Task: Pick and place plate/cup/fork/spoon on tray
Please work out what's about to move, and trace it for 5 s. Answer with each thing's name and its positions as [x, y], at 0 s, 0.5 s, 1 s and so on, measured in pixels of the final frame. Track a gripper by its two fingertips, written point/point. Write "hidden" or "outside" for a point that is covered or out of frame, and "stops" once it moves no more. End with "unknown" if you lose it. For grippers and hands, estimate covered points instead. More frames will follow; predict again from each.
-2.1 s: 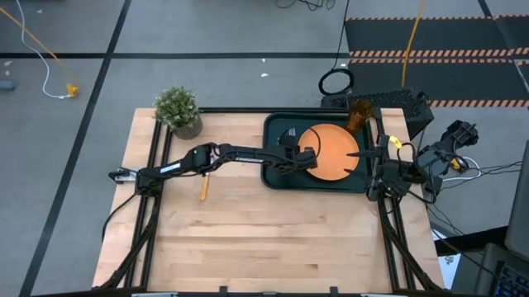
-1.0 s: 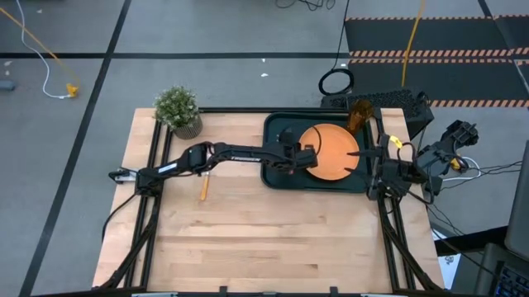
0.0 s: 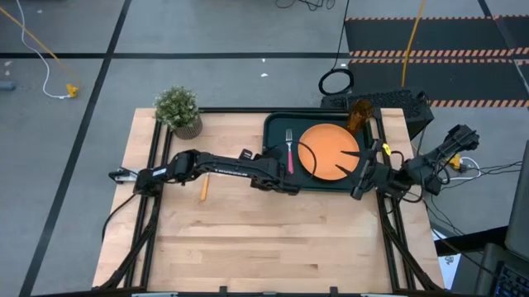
spoon with orange handle: [207, 177] [207, 177] [207, 177] [207, 177] [207, 177] [207, 176] [208, 176] [215, 174] [232, 165] [254, 147] [271, 144]
robot's left gripper: [259, 157]/[264, 159] [249, 168]/[253, 170] [225, 166]/[230, 168] [211, 181]/[216, 181] [200, 179]/[210, 181] [203, 175]/[214, 177] [210, 174]/[215, 175] [214, 172]/[217, 172] [233, 164]/[236, 164] [259, 142]/[261, 143] [277, 140]/[279, 140]
robot's right gripper: [336, 165]/[341, 152] [335, 183]/[335, 170] [335, 195]/[333, 182] [333, 189]/[331, 176] [329, 187]/[329, 174] stops

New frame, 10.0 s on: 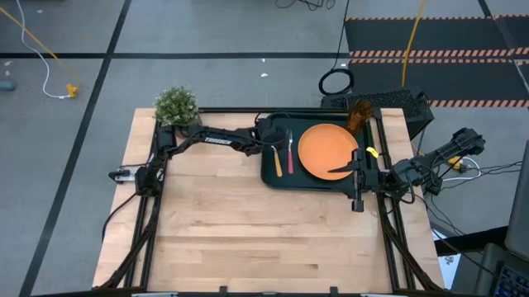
robot's left gripper: [271, 133]/[275, 134] [274, 137]/[278, 139] [275, 136]/[279, 137] [288, 146]/[293, 148] [287, 159]/[292, 161] [285, 164]/[289, 166] [284, 165]/[288, 166] [281, 164]/[285, 166] [278, 161]/[282, 163] [271, 155]/[276, 155] [272, 152]/[277, 153]

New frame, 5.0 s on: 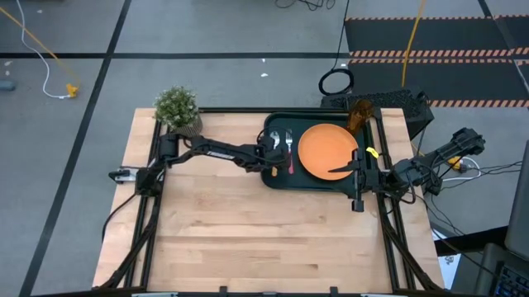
robot's left gripper: [272, 152]/[277, 153] [273, 149]/[277, 150] [276, 147]/[280, 148] [279, 138]/[284, 140] [282, 149]/[285, 154] [277, 169]/[278, 173] [259, 176]/[259, 176] [251, 177]/[251, 177] [252, 174]/[252, 175] [252, 171]/[252, 171] [253, 167]/[253, 168]
robot's right gripper: [329, 185]/[329, 172] [329, 185]/[329, 171] [329, 185]/[329, 171] [328, 181]/[329, 168] [327, 186]/[327, 174] [328, 199]/[326, 189] [325, 196]/[325, 196] [329, 201]/[329, 201] [336, 208]/[336, 208] [341, 201]/[341, 201] [332, 185]/[332, 185]

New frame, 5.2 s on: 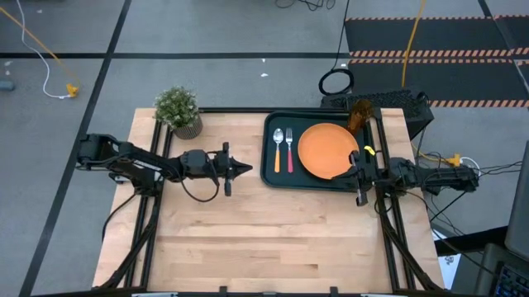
robot's left gripper: [253, 168]/[253, 168] [238, 168]/[238, 168] [230, 175]/[230, 175] [224, 180]/[224, 180] [215, 177]/[215, 177] [211, 173]/[211, 173] [210, 174]/[210, 175] stops

